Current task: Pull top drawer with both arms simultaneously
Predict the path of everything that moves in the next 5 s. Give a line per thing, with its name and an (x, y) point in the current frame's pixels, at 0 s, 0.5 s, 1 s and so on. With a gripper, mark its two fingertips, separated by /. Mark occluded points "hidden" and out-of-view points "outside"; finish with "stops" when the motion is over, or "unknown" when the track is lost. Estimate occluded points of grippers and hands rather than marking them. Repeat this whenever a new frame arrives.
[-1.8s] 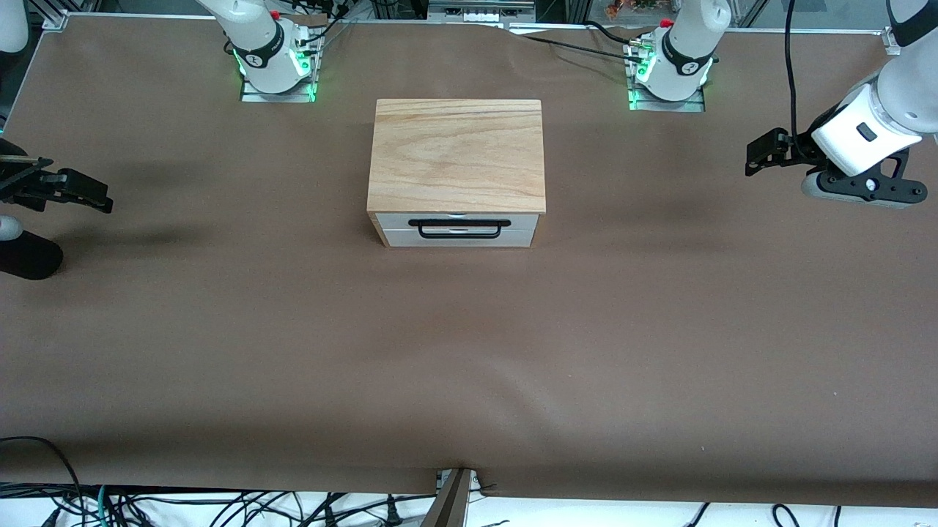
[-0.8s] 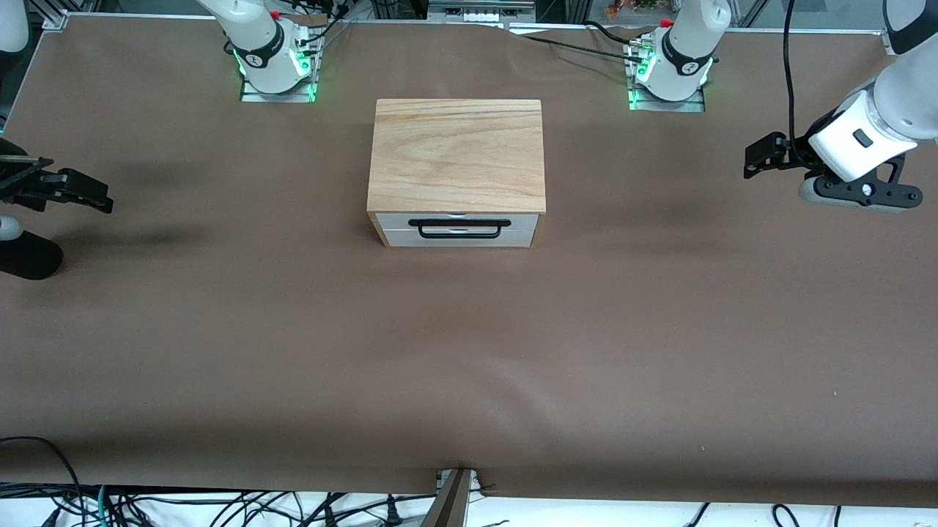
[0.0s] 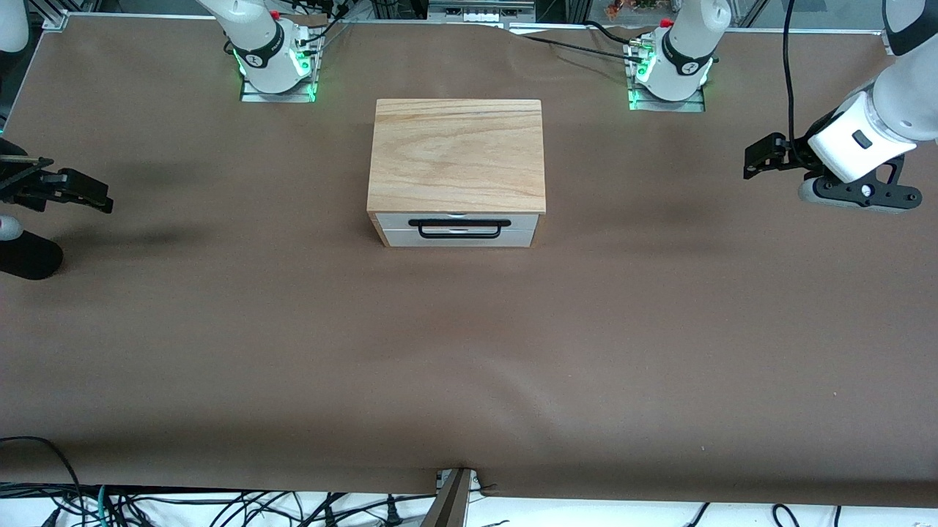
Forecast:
robot's left gripper: (746, 172)/(802, 180) (740, 183)/(794, 191) (679, 230)/(722, 236) (606, 234)/(633, 243) (548, 228)/(559, 246) (520, 215)/(519, 236) (506, 223)/(501, 241) (492, 227)/(489, 240) (486, 233)/(485, 245) (484, 226)/(485, 237) (486, 225)/(487, 234)
robot's right gripper: (47, 206)/(108, 208) (51, 209)/(111, 210) (102, 221)/(159, 218) (177, 231)/(207, 224) (249, 257)/(256, 246) (298, 269)/(296, 255) (348, 276)/(341, 259) (387, 273)/(382, 255) (416, 262)/(412, 242) (427, 258)/(424, 239) (436, 253)/(434, 234)

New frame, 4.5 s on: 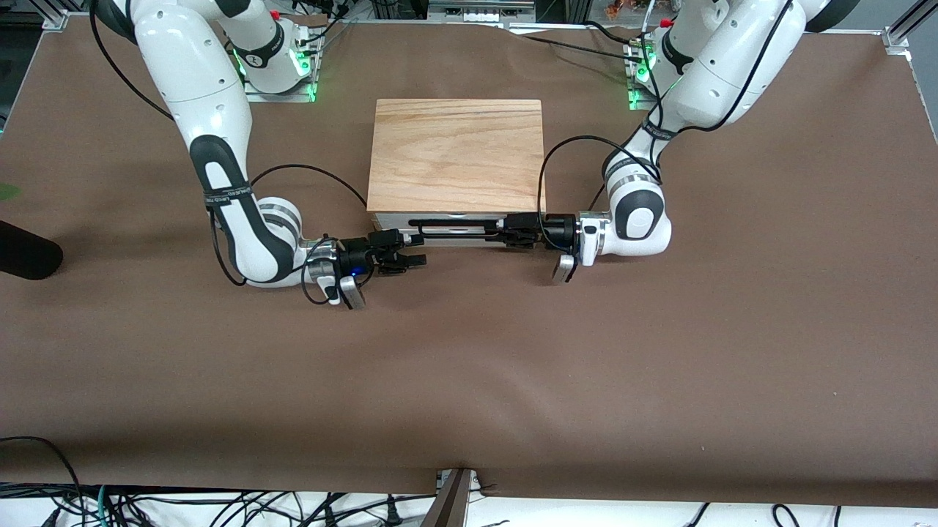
white-front wooden drawer with black handle: (457, 168) (457, 168) (457, 168) (457, 168) (457, 168) (457, 169) (457, 172) (457, 179) (457, 187) (457, 193) (457, 198)
robot's left gripper: (485, 226)/(485, 236) (486, 225)/(487, 234) (484, 226)/(485, 232) (484, 229)/(484, 231) (484, 229)/(484, 231) (484, 229)/(484, 231) (484, 232)/(484, 233) (484, 242)/(484, 243) (484, 250)/(484, 251) (484, 256)/(484, 257) (484, 261)/(484, 262)
robot's right gripper: (427, 258)/(425, 239) (436, 253)/(434, 234) (439, 250)/(437, 235) (441, 246)/(440, 237) (442, 241)/(441, 238) (442, 242)/(441, 238) (442, 245)/(441, 241) (442, 255)/(442, 251) (437, 277)/(437, 274) (423, 297)/(423, 296) (423, 299)/(423, 294)

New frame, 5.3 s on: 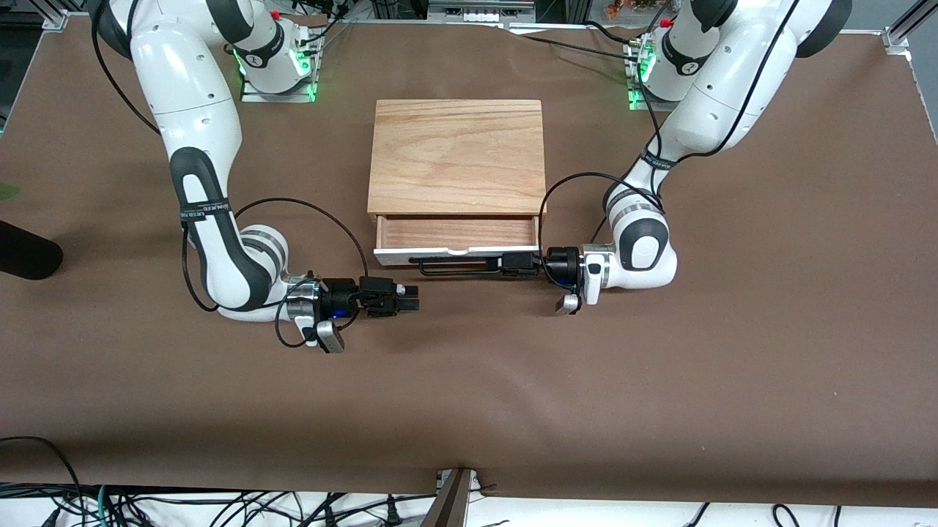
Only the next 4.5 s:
robot's left gripper: (484, 265)/(484, 266) (485, 272)/(485, 273) (494, 280)/(495, 282) (551, 304)/(556, 308) (581, 269)/(609, 281) (633, 211)/(678, 228) (683, 167)/(736, 180) (724, 166)/(779, 175) (737, 164)/(791, 171) (735, 164)/(789, 172)
robot's right gripper: (421, 303)/(420, 292) (415, 310)/(415, 292) (410, 319)/(412, 303) (384, 326)/(393, 310) (343, 328)/(361, 312) (292, 324)/(323, 313) (263, 322)/(306, 320) (164, 321)/(213, 326) (42, 250)/(93, 261) outside/(58, 212)

